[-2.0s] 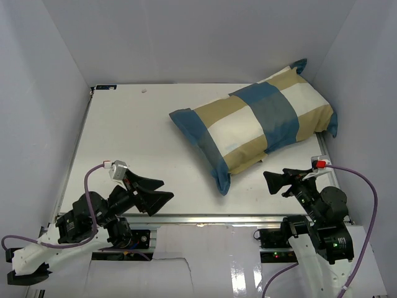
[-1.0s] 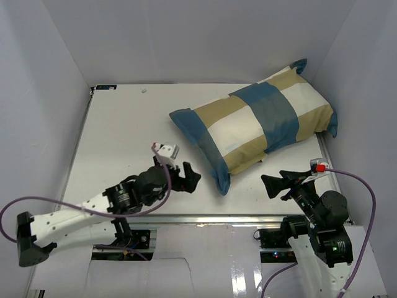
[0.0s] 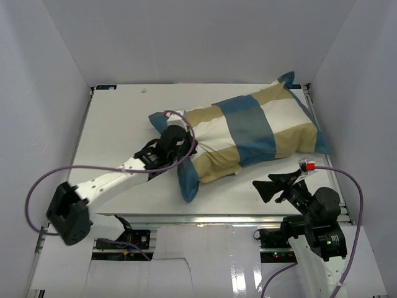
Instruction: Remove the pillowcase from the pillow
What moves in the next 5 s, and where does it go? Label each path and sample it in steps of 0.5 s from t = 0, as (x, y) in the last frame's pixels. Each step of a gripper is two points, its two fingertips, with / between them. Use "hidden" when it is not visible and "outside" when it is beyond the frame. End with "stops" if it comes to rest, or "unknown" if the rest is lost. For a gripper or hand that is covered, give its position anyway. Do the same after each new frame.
striped pillowcase: (239, 133) (209, 148) (211, 149) (212, 151) (226, 151) (233, 154) (238, 149) (236, 149) (234, 147) (231, 144) (231, 143)
robot's left gripper: (197, 143)/(197, 143) (168, 150)/(168, 150) (174, 151)/(174, 151) (173, 158)/(173, 158) (182, 160)/(182, 160) (184, 149)/(184, 149) (152, 138)/(172, 140) (164, 143)/(182, 151) (168, 139)/(189, 143) (174, 120)/(194, 126) (206, 156)/(217, 160)
robot's right gripper: (254, 181)/(267, 175) (244, 175)/(256, 173) (243, 172)/(253, 173) (250, 158)/(250, 158) (267, 146)/(267, 146) (279, 114)/(279, 114) (262, 123)/(262, 123) (262, 120)/(262, 120) (262, 120)/(262, 120) (260, 113)/(260, 113) (258, 113)/(258, 113)

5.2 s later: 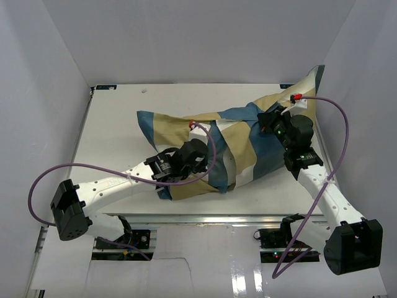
striped pillowcase: (231, 142) (233, 141) (237, 133) (236, 137) (234, 139) (225, 144) (213, 149) (213, 147) (219, 144) (229, 143) (235, 143)
white pillow: hidden hidden hidden hidden hidden (224, 144) (213, 150) (212, 148) (218, 146) (228, 145) (233, 145)
robot's left gripper: (205, 158)/(205, 158) (191, 156)/(191, 156) (199, 160)/(199, 160) (200, 140)/(220, 145) (207, 150)/(210, 151) (186, 153)/(186, 153) (180, 167)/(180, 167) (177, 169)/(177, 169) (171, 168)/(171, 168) (182, 175)/(182, 175) (187, 178)/(187, 178)
robot's right gripper: (259, 114)/(259, 114) (257, 114)/(260, 114) (242, 126)/(251, 124) (222, 144)/(229, 142) (235, 145)/(235, 145) (235, 144)/(235, 144) (211, 155)/(220, 148) (187, 167)/(199, 154) (210, 141)/(210, 141) (224, 143)/(224, 143) (211, 162)/(218, 158)

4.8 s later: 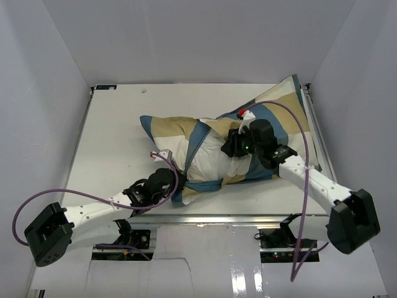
striped pillowcase: (234, 143) (235, 143) (235, 143) (235, 143) (239, 138) (242, 137) (245, 136) (247, 139) (249, 143) stops
white pillow: (233, 145) (234, 145) (234, 145) (234, 145) (238, 140) (240, 139) (242, 139) (244, 141) (247, 145) stops
robot's left gripper: (186, 178)/(186, 178) (187, 177)/(187, 177) (187, 177)/(187, 177) (184, 177)/(184, 177) (186, 168)/(186, 168) (190, 165)/(190, 165) (192, 163)/(192, 163) (194, 163)/(194, 163) (193, 172)/(193, 172) (191, 173)/(191, 173) (194, 167)/(194, 167)
robot's right gripper: (221, 148)/(228, 146) (201, 175)/(208, 170) (200, 169)/(209, 163) (190, 171)/(202, 164) (210, 147)/(210, 147) (221, 137)/(221, 137) (225, 135)/(225, 135) (224, 137)/(224, 137) (206, 167)/(219, 153) (202, 174)/(210, 167) (221, 159)/(221, 159)

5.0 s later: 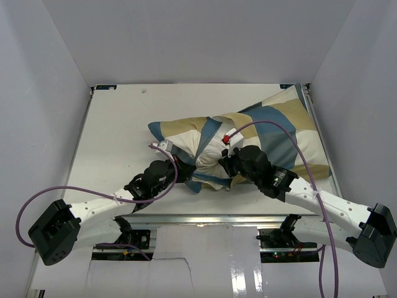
robot's left gripper: (194, 167)/(194, 167) (196, 166)/(196, 166) (197, 165)/(197, 165) (184, 172)/(184, 172) (185, 172)/(185, 172) (184, 172)/(184, 172) (189, 167)/(189, 167) (196, 171)/(211, 175) (197, 174)/(199, 174) (196, 169)/(209, 171) (209, 173)/(209, 173)
robot's right gripper: (221, 159)/(221, 159) (230, 157)/(230, 156) (231, 157)/(231, 156) (230, 151)/(230, 151) (204, 176)/(215, 161) (205, 166)/(205, 165) (231, 154)/(231, 154) (221, 158)/(221, 158) (224, 158)/(224, 158) (227, 163)/(227, 163) (227, 166)/(227, 166)

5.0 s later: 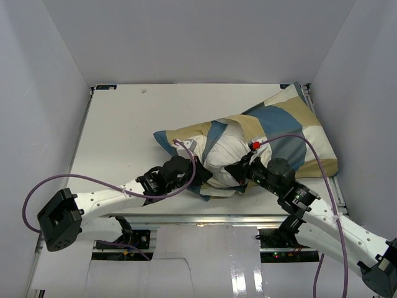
striped pillowcase: (254, 145) (252, 151) (253, 154) (257, 153) (259, 152) (259, 153) (257, 155) (257, 155) (256, 154) (254, 157) (250, 158)
white pillow: (252, 148) (250, 153) (251, 156) (254, 155) (256, 155) (255, 156) (254, 156) (254, 157) (251, 158) (249, 161) (245, 163)
robot's left gripper: (210, 174)/(211, 174) (205, 173)/(205, 173) (200, 175)/(200, 175) (195, 172)/(195, 172) (189, 162)/(189, 162) (192, 164)/(192, 164) (192, 164)/(192, 164) (191, 166)/(191, 166) (185, 156)/(185, 156) (179, 145)/(179, 145) (172, 146)/(172, 146)
robot's right gripper: (226, 166)/(226, 166) (237, 168)/(237, 168) (238, 169)/(238, 169) (244, 170)/(244, 170) (252, 177)/(252, 177) (239, 175)/(242, 173) (218, 160)/(232, 147) (196, 175)/(208, 163) (225, 168)/(225, 168) (225, 174)/(226, 173) (232, 180)/(232, 179)

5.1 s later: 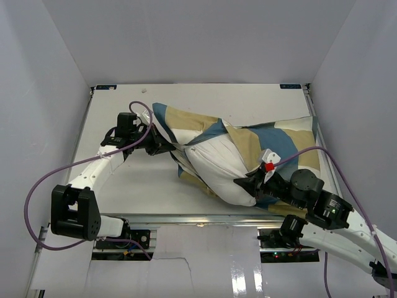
striped pillowcase: (249, 158) (249, 159) (243, 157) (251, 158) (265, 151) (265, 150) (268, 148) (267, 143) (255, 131) (251, 128) (244, 134)
white pillow: (244, 163) (244, 165) (238, 161) (236, 157) (249, 155) (249, 156) (252, 155) (242, 146) (227, 129) (224, 126) (218, 149)
robot's left gripper: (173, 147)/(173, 147) (174, 148)/(174, 148) (171, 152)/(171, 152) (162, 140)/(172, 135) (165, 161)/(175, 160) (173, 166)/(184, 162) (194, 166)/(194, 166) (186, 143)/(186, 143) (182, 118)/(182, 118) (173, 110)/(173, 110) (169, 159)/(169, 159)
robot's right gripper: (234, 180)/(235, 179) (251, 179)/(251, 179) (266, 175)/(267, 174) (237, 158)/(238, 157) (194, 176)/(200, 170) (198, 174)/(210, 160) (226, 161)/(246, 153) (246, 156)/(261, 154) (260, 140)/(260, 140) (268, 143)/(268, 143) (267, 143)/(278, 142)

